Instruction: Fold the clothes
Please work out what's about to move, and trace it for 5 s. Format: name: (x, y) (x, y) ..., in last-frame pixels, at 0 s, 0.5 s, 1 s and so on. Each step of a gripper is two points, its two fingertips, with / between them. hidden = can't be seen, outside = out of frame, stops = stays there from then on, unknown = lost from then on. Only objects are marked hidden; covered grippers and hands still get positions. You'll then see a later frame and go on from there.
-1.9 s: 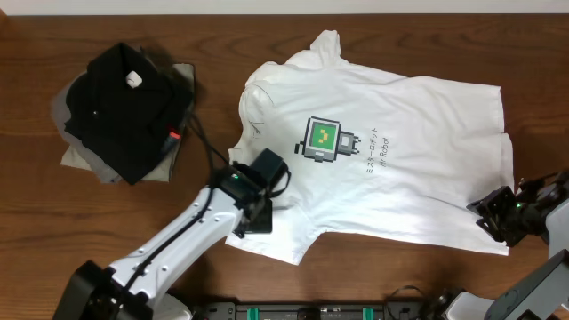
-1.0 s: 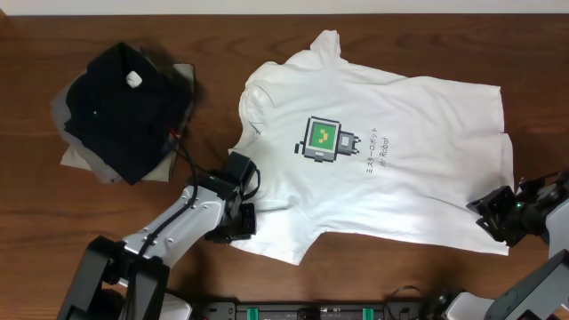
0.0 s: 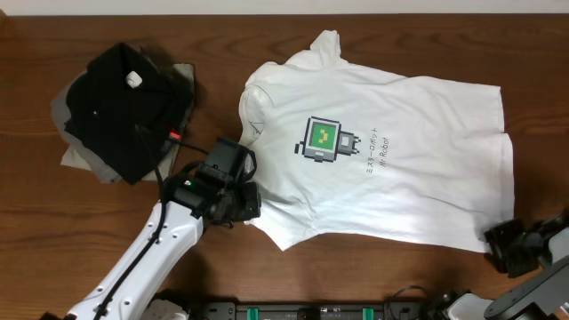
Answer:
white T-shirt with robot print: (370, 151) (371, 149) (367, 143) (365, 133) (367, 127) (369, 124) stops
robot's left gripper: (251, 205)/(252, 205) (245, 202)/(246, 202) (231, 203)/(232, 202) (239, 179)/(240, 179) (256, 141)/(257, 141) (252, 108)/(253, 109) (258, 99)/(259, 100) (258, 86)/(259, 87) (259, 81)/(261, 82) (230, 103)/(258, 110) (222, 144)/(255, 151)
robot's right gripper: (482, 240)/(488, 256) (493, 246)/(494, 247) (503, 216)/(503, 216) (518, 188)/(518, 188) (508, 167)/(508, 167) (515, 164)/(515, 164) (505, 160)/(505, 160) (507, 156)/(507, 156) (507, 157)/(507, 157) (504, 152)/(510, 167) (497, 176)/(506, 193)

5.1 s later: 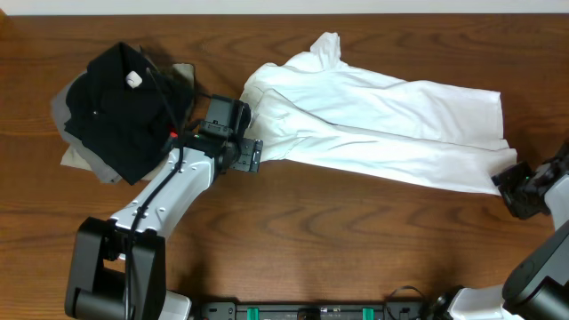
white T-shirt with robot print: (368, 119) (367, 119) (362, 121) (355, 123) (355, 124) (356, 129) (355, 146) stops
robot's left gripper: (222, 146)/(255, 153) (226, 155)/(247, 159) (222, 153)/(222, 153) (220, 153)/(221, 153) (220, 153)/(221, 153) (219, 162)/(220, 162) (207, 167)/(222, 168) (213, 158)/(220, 159) (217, 157)/(220, 157) (218, 156)/(219, 156) (219, 140)/(238, 143)
robot's right gripper: (496, 181)/(506, 199) (503, 188)/(510, 207) (504, 190)/(511, 207) (493, 199)/(499, 217) (491, 196)/(494, 205) (505, 207)/(505, 207) (518, 208)/(522, 222) (502, 184)/(504, 190) (489, 185)/(489, 185) (499, 172)/(499, 172) (510, 127)/(512, 132)

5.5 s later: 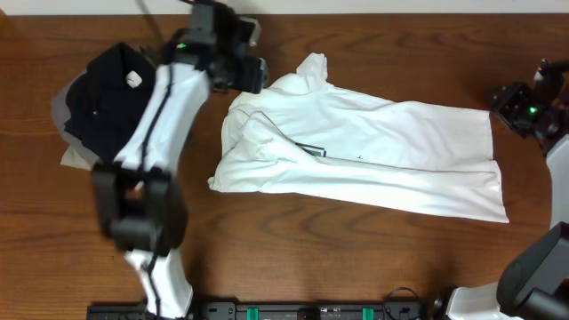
robot's left gripper: (245, 71)/(269, 78) (274, 62)/(294, 70) (278, 69)/(292, 75) (283, 80)/(283, 80) (289, 92)/(291, 93) (272, 92)/(292, 104) (269, 114)/(277, 118) (272, 100)/(273, 101) (266, 55)/(267, 55) (244, 88)/(258, 96) (268, 48)/(289, 62)
robot's right gripper: (481, 89)/(488, 97) (455, 104)/(462, 109) (454, 117)/(459, 122) (455, 119)/(460, 122) (456, 118)/(460, 122) (458, 114)/(463, 118) stops

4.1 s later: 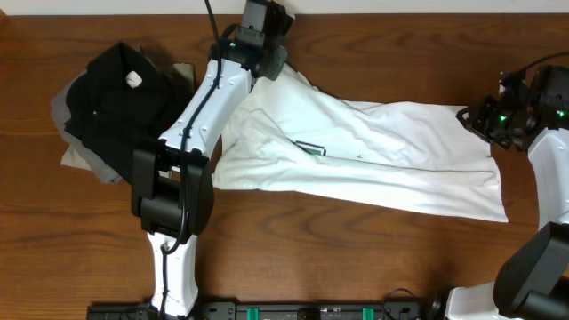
robot's left gripper: (264, 49)/(265, 49) (241, 85)/(262, 97) (276, 46)/(294, 59) (287, 66)/(297, 72) (295, 75)/(296, 75) (308, 24)/(309, 25) (323, 77)/(324, 77) (297, 65)/(317, 82) (283, 77)/(300, 89) (300, 85)/(301, 86) (283, 48)/(283, 49)

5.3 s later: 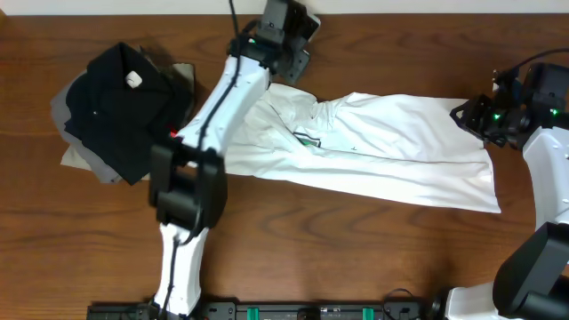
robot's left gripper: (283, 51)/(299, 63) (292, 82)/(304, 91) (291, 79)/(292, 80) (284, 62)/(296, 71) (293, 84)/(306, 94) (296, 90)/(297, 90) (285, 63)/(285, 64) (265, 104)/(265, 104) (251, 127)/(258, 131) (283, 95)/(304, 104) (307, 121)/(308, 122)

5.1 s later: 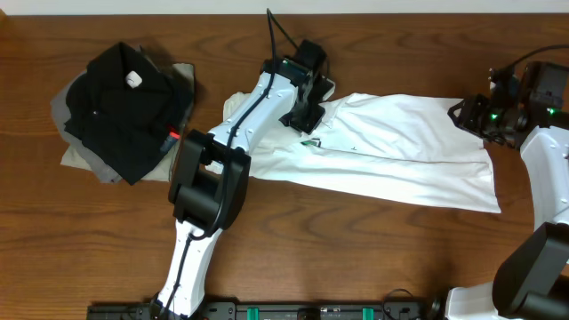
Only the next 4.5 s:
white T-shirt with robot print: (352, 145) (352, 145) (352, 145) (352, 145) (352, 145) (352, 145) (352, 145) (352, 145) (352, 145) (369, 141)
robot's left gripper: (305, 124)/(306, 125) (302, 140)/(310, 145) (276, 101)/(290, 109) (285, 113)/(302, 123) (294, 121)/(295, 122) (265, 105)/(266, 105) (254, 105)/(255, 105) (254, 103)/(255, 103) (254, 103)/(255, 103) (243, 93)/(244, 94)
robot's right gripper: (449, 111)/(461, 117) (449, 111)/(461, 118) (449, 111)/(461, 117) (449, 110)/(461, 117) (449, 111)/(461, 117) (451, 100)/(466, 106) (456, 93)/(472, 100) (464, 96)/(479, 104) (468, 104)/(468, 104) (514, 87)/(514, 87)

